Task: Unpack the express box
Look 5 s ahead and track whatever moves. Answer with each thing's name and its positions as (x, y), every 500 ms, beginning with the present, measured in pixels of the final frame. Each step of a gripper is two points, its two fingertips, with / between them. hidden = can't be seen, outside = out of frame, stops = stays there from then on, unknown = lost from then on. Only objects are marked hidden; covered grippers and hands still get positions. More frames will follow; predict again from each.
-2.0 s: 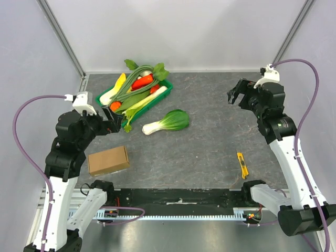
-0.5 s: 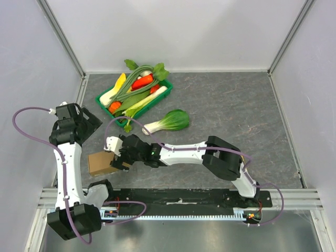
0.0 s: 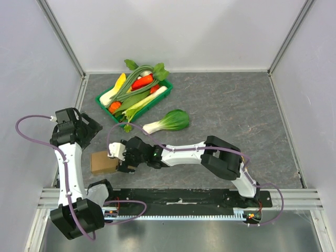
brown cardboard box: (111, 161) (142, 155) (151, 155) (151, 153) (155, 152) (166, 156) (171, 155) (175, 152) (175, 152) (173, 152) (165, 154)
robot's left gripper: (90, 141)/(101, 128) (97, 140)/(106, 129) (116, 151)/(121, 142) (116, 150)/(122, 142) (119, 149)/(124, 141) (131, 149)/(138, 142) (133, 143)/(140, 137) (127, 138)/(138, 129) (120, 134)/(132, 126) (116, 133)/(130, 126) (121, 137)/(134, 130)
robot's right gripper: (123, 168)/(126, 151) (154, 162)/(160, 150) (153, 157)/(161, 140) (151, 161)/(155, 144) (153, 153)/(160, 140) (162, 159)/(173, 152) (169, 153)/(179, 153) (172, 138)/(185, 133) (169, 149)/(181, 137) (170, 154)/(177, 147) (161, 153)/(168, 151)

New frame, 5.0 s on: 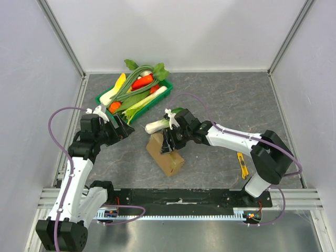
yellow utility knife: (243, 165) (243, 165) (243, 165) (243, 165) (243, 165) (243, 165) (242, 165) (234, 162) (219, 156) (194, 139) (185, 149)
robot's left gripper: (121, 136)/(133, 130) (126, 142)/(137, 135) (133, 145)/(143, 139) (148, 154)/(158, 149) (148, 148)/(158, 144) (140, 135)/(152, 131) (138, 135)/(151, 131) (137, 134)/(150, 130) (144, 135)/(156, 132) (167, 136)/(175, 136) (177, 134)/(181, 134)
robot's right gripper: (161, 153)/(168, 150) (165, 154)/(179, 150) (183, 139)/(197, 135) (194, 144)/(205, 141) (180, 160)/(189, 155) (218, 147)/(235, 148) (235, 152)/(251, 160) (233, 155)/(236, 156) (219, 151)/(222, 152) (191, 128)/(194, 128) (174, 122)/(174, 122)

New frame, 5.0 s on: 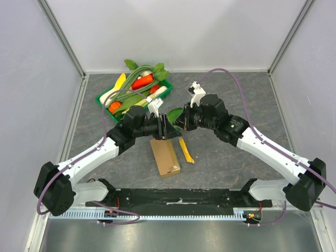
yellow utility knife: (185, 150) (186, 154) (186, 155) (185, 154) (180, 141) (170, 129) (164, 131) (159, 129) hidden hidden (153, 117)
robot's left gripper: (177, 134)/(181, 134) (160, 131)/(169, 130) (149, 129)/(160, 127) (145, 128)/(156, 126) (147, 124)/(158, 123) (154, 117)/(164, 115) (158, 118)/(162, 116) (157, 116)/(157, 116) (147, 118)/(147, 118) (144, 117)/(145, 116) (134, 110)/(145, 106)
robot's right gripper: (173, 122)/(173, 122) (182, 132)/(191, 129) (184, 159)/(191, 152) (184, 155)/(184, 155) (180, 134)/(180, 134) (167, 130)/(167, 130) (163, 128)/(163, 128) (157, 129)/(166, 123) (148, 140)/(157, 131) (154, 131)/(154, 131) (159, 124)/(159, 124)

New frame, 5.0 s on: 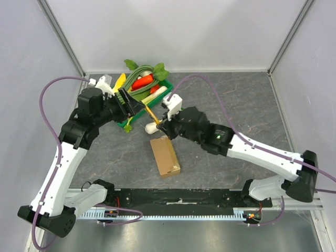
yellow utility knife: (153, 116) (148, 138) (150, 145) (153, 145) (155, 139) (155, 121) (152, 104) (150, 96) (149, 96) (148, 98) (166, 107)
robot's left gripper: (133, 110)/(145, 105) (140, 109)/(149, 116) (140, 117)/(146, 130) (144, 132)/(145, 136) (144, 136)/(144, 136) (141, 113)/(141, 113) (141, 97)/(141, 97) (138, 93)/(138, 93) (138, 94)/(138, 94) (137, 96)/(137, 96) (137, 102)/(145, 105)
robot's right gripper: (159, 124)/(159, 124) (155, 145)/(155, 145) (157, 151)/(157, 151) (160, 150)/(160, 150) (163, 150)/(163, 146) (172, 125)/(175, 106) (156, 103)/(156, 92) (148, 99)/(148, 92) (147, 99)/(146, 95) (146, 98)/(146, 97) (165, 104)/(166, 103)

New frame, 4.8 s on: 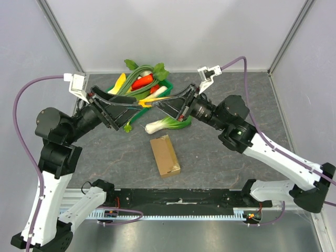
yellow utility knife: (159, 101) (180, 120) (190, 134) (185, 140) (183, 142) hidden hidden hidden hidden hidden hidden
robot's left gripper: (137, 97)/(142, 104) (143, 139)/(155, 133) (149, 150)/(161, 142) (155, 155)/(161, 150) (158, 154)/(162, 150) stops
robot's right gripper: (154, 101)/(154, 100) (183, 120)/(185, 119) (184, 137)/(186, 136) (179, 140)/(181, 140) (177, 140)/(179, 140) (175, 137)/(177, 136) stops

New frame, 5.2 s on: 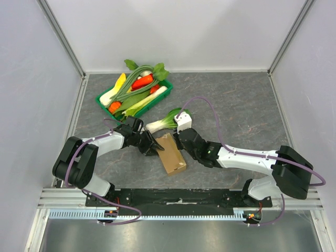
robot's left gripper: (159, 154)/(163, 151) (159, 154)/(163, 151) (159, 154)/(163, 151) (159, 154)/(163, 150) (159, 154)/(163, 150) (160, 154)/(163, 150) (159, 156)/(163, 151) (160, 156)/(163, 152) (158, 154)/(162, 148) (161, 148)/(161, 148) (162, 148)/(162, 148)
robot's right gripper: (174, 135)/(176, 134) (174, 135)/(176, 134) (174, 136)/(176, 135) (174, 135)/(176, 134) (173, 137)/(175, 136) (173, 138)/(175, 137) (175, 142)/(177, 141) (178, 147)/(180, 146) (174, 141)/(176, 140) (172, 137)/(173, 136) (174, 138)/(176, 137)

